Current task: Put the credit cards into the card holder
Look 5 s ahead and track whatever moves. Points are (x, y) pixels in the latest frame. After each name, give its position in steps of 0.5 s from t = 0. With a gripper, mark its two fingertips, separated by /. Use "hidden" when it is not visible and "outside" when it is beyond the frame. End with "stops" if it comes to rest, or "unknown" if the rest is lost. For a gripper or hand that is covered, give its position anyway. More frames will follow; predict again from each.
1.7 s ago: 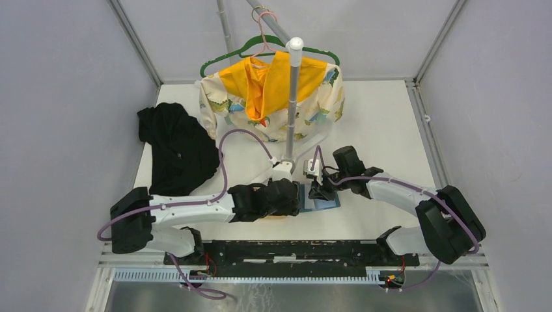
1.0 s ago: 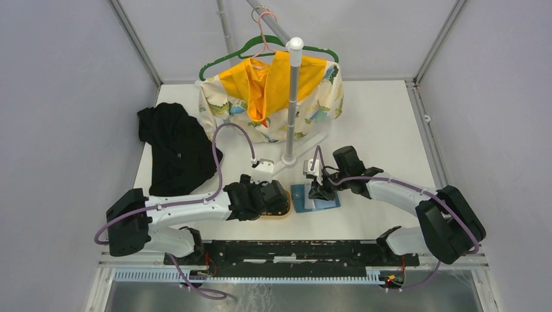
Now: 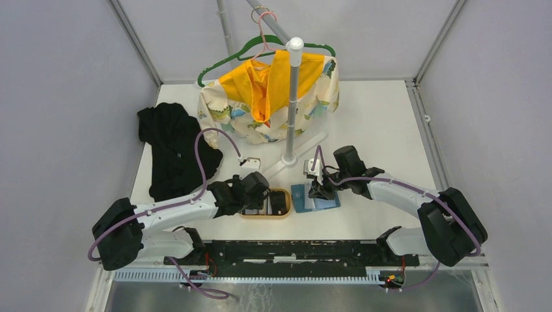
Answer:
robot's left gripper: (246, 197)/(260, 199) (246, 197)/(252, 198) (242, 198)/(248, 197) (241, 198)/(246, 198) (241, 198)/(245, 198) (242, 198)/(246, 198) (242, 198)/(247, 197) (240, 198)/(244, 198) (241, 197)/(246, 196) (242, 192)/(252, 191) (258, 198)/(271, 198)
robot's right gripper: (309, 196)/(309, 193) (309, 196)/(309, 193) (309, 196)/(309, 193) (309, 194)/(309, 190) (297, 208)/(291, 182) (265, 220)/(268, 203) (249, 216)/(256, 205) (242, 216)/(251, 207) (243, 210)/(251, 204) (260, 200)/(264, 187) (280, 197)/(280, 194)

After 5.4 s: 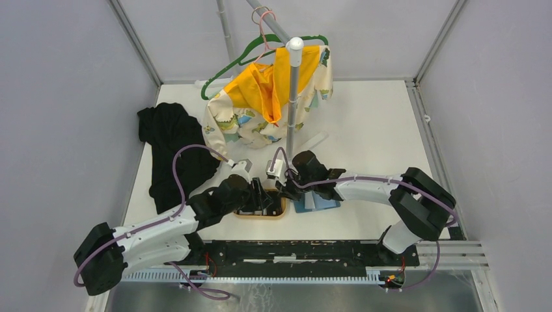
black credit card: (274, 203) (274, 203) (274, 203) (274, 201) (274, 195) (276, 190) (284, 188) (290, 185) (289, 180) stops
robot's left gripper: (261, 200)/(272, 200) (265, 202)/(275, 202) (270, 201)/(277, 201) (273, 200)/(274, 200) (269, 196)/(269, 196) (273, 189)/(273, 189) (283, 183)/(283, 183) (286, 183)/(286, 183) (287, 180)/(287, 180) (285, 174)/(285, 174) (285, 175)/(285, 175)
robot's right gripper: (279, 194)/(279, 194) (276, 196)/(277, 195) (276, 196)/(277, 196) (277, 196)/(277, 195) (280, 195)/(280, 186) (299, 201)/(293, 174) (301, 193)/(297, 169) (299, 190)/(296, 170) (294, 195)/(291, 178) (291, 193)/(290, 187) (289, 189)/(289, 189)

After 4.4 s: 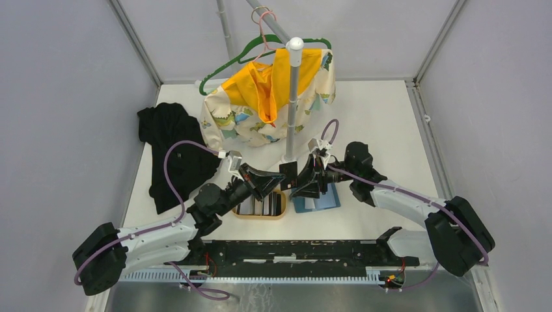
black credit card: (288, 176) (288, 178) (287, 182) (286, 188) (288, 186) (301, 190) (310, 193) (312, 194) (306, 195) stops
robot's left gripper: (285, 174)/(285, 174) (285, 175)/(285, 175) (281, 173)/(288, 181) (284, 180)/(288, 186) (285, 183)/(285, 183) (297, 188)/(297, 188) (314, 186)/(314, 186) (308, 188)/(308, 188) stops
robot's right gripper: (291, 194)/(289, 186) (289, 189)/(289, 188) (289, 193)/(289, 193) (289, 198)/(289, 198) (290, 199)/(288, 193) (321, 180)/(323, 167) (334, 189)/(335, 185) (333, 191)/(334, 188) (330, 196)/(330, 193) stops

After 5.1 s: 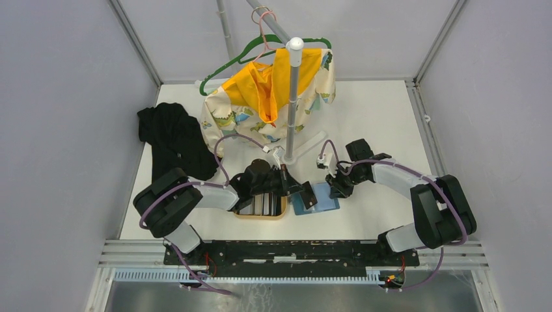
black credit card: (308, 195) (305, 198) (304, 198) (306, 196) (307, 196) (308, 197) (311, 199) (318, 206) (313, 207) (306, 203) (297, 199)
robot's left gripper: (304, 188)/(304, 188) (301, 190)/(301, 190) (300, 191)/(300, 191) (302, 189)/(302, 189) (303, 191)/(303, 191) (302, 192)/(302, 192) (305, 190)/(305, 190) (315, 200)/(315, 200) (308, 200)/(308, 200) (300, 197)/(300, 197) (293, 191)/(293, 191)

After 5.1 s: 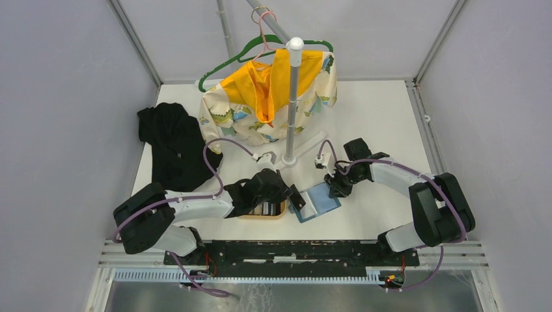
black credit card: (296, 197) (286, 195) (276, 192) (289, 191) (308, 202) (308, 203) (306, 204) (308, 204) stops
oval wooden tray of cards: (260, 204) (256, 204) (246, 204) stops
robot's left gripper: (291, 191)/(291, 191) (281, 188)/(281, 188) (266, 185)/(266, 185) (294, 190)/(294, 190) (304, 193)/(304, 193) (301, 197)/(301, 197) stops

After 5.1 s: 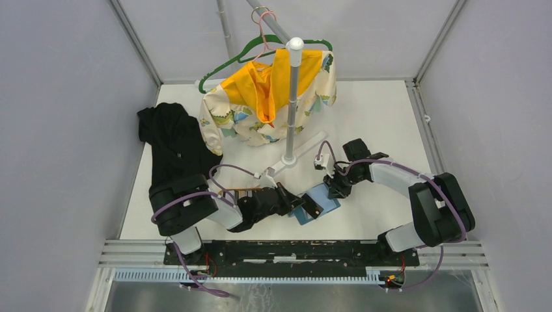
robot's right gripper: (328, 197)/(329, 194) (327, 194)/(328, 190) (326, 189)/(327, 184) (326, 186)/(326, 180) (326, 200)/(324, 193) (330, 209)/(327, 205) stops

